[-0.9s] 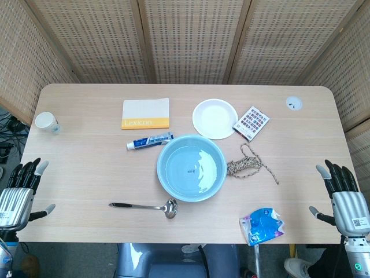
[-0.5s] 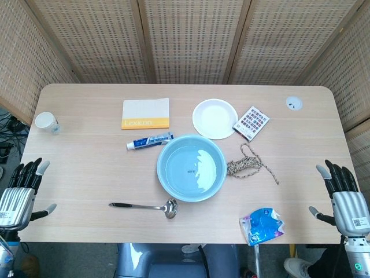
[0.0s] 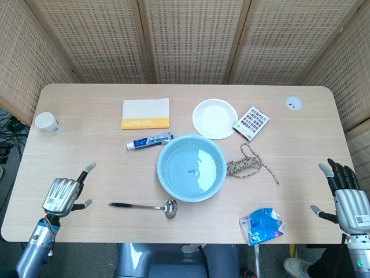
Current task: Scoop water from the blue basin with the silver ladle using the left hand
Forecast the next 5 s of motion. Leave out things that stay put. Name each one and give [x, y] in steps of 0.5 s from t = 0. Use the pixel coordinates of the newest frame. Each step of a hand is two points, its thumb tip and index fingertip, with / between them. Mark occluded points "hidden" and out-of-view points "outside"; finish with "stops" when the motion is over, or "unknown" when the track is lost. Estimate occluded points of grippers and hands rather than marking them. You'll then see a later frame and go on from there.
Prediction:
silver ladle with black handle: [147, 207] [147, 207] [147, 207] [147, 207] [147, 207] [147, 208] [143, 203] [136, 199] [140, 191] [161, 167] [186, 162]
left robot hand: [91, 201]/[95, 164] [114, 212]/[119, 194] [122, 211]/[125, 201] [125, 211]/[129, 203] [128, 210]/[131, 204] [129, 209]/[132, 203] [124, 204]/[128, 198] [116, 199]/[120, 193] [117, 185]/[121, 179] [137, 161]/[142, 154] [165, 157]/[171, 151]

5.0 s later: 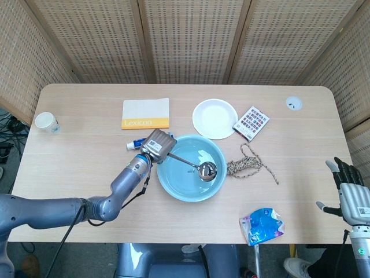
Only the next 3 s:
silver ladle with black handle: [186, 162] [186, 167] [187, 169] [186, 166] [185, 160] [183, 153] [180, 153]
left robot hand: [165, 157]/[171, 151] [173, 160]/[178, 154] [175, 162]/[180, 156] [175, 159]/[180, 153] [173, 154]/[178, 148] [169, 148]/[174, 141] [166, 147]/[172, 139]

